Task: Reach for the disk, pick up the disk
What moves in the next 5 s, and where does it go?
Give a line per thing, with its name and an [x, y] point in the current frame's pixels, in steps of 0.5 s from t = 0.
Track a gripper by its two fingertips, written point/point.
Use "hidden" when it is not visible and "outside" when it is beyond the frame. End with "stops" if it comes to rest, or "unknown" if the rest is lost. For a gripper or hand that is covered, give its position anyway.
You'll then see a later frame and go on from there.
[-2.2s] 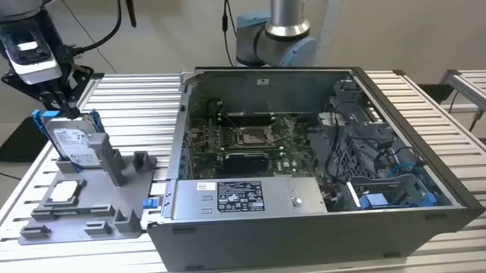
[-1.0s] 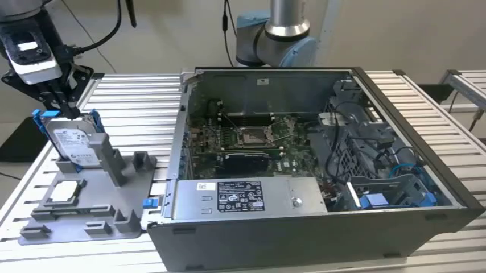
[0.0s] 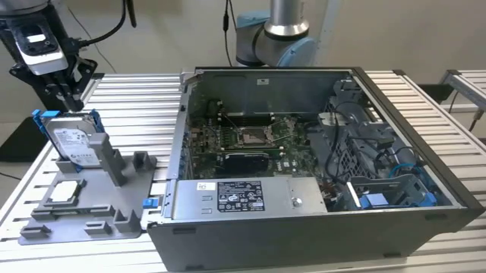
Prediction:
gripper: [79, 115]/[79, 115] [67, 116]/[67, 116] [56, 115]/[56, 115] [47, 114]/[47, 114] [45, 114]/[45, 114] [45, 114]/[45, 114] [48, 114]/[48, 114] stops

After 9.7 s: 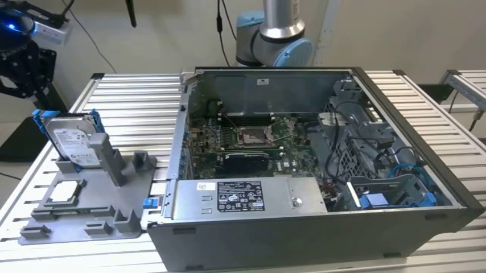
gripper: [47, 115]/[47, 115] [47, 115]/[47, 115] [47, 115]/[47, 115] [47, 115]/[47, 115] [47, 115]/[47, 115] [52, 97]/[35, 125] [51, 97]/[36, 125] [55, 100]/[37, 129] [58, 104]/[39, 132] [61, 107]/[42, 136] [64, 110]/[45, 139]

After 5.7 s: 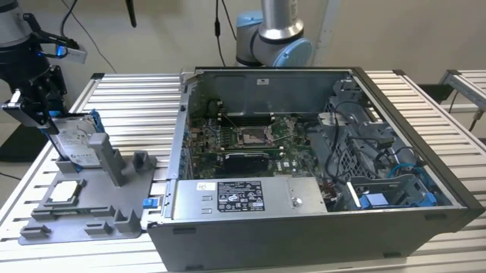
gripper: [67, 114]/[49, 143] [69, 117]/[52, 146] [71, 120]/[54, 149] [73, 123]/[56, 152] [73, 125]/[57, 154] [68, 143]/[68, 143] [69, 143]/[69, 143] [69, 143]/[69, 143] [68, 143]/[68, 143] [66, 140]/[66, 140] [63, 136]/[63, 136]

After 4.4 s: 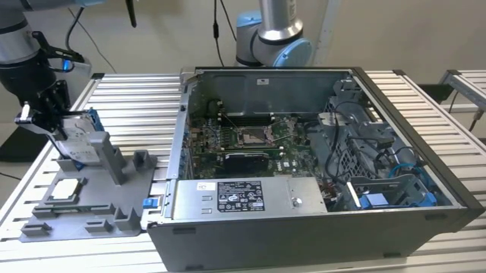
hard disk in blue caddy: [77, 139] [74, 134] [71, 129] [67, 121] [62, 113] [58, 105] [55, 96] [49, 88] [44, 78] [38, 67] [32, 56]
gripper: [67, 141]/[67, 141] [64, 137]/[64, 137] [60, 132]/[60, 132] [55, 125]/[55, 125] [49, 117]/[49, 117] [44, 109]/[44, 109] [38, 100]/[38, 100] [32, 91]/[32, 91] [25, 82]/[25, 82] [18, 71]/[18, 71] [9, 59]/[9, 59]

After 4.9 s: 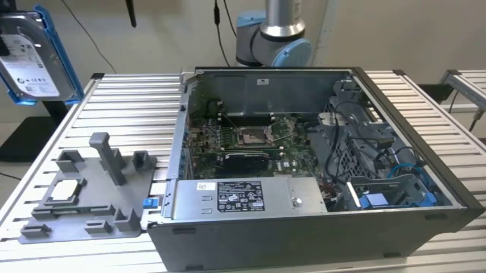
hard disk in blue caddy: [33, 58] [28, 48] [26, 45] [26, 44] [34, 41] [41, 39] [48, 37] [60, 37] [72, 37] [85, 37] [102, 37]
gripper: [11, 61]/[11, 61] [3, 50]/[3, 50] [1, 47]/[1, 47] outside outside [9, 37]/[9, 37] [24, 37]/[24, 37] [38, 36]/[38, 36] [52, 36]/[52, 36] [66, 36]/[66, 36] [84, 35]/[84, 35]

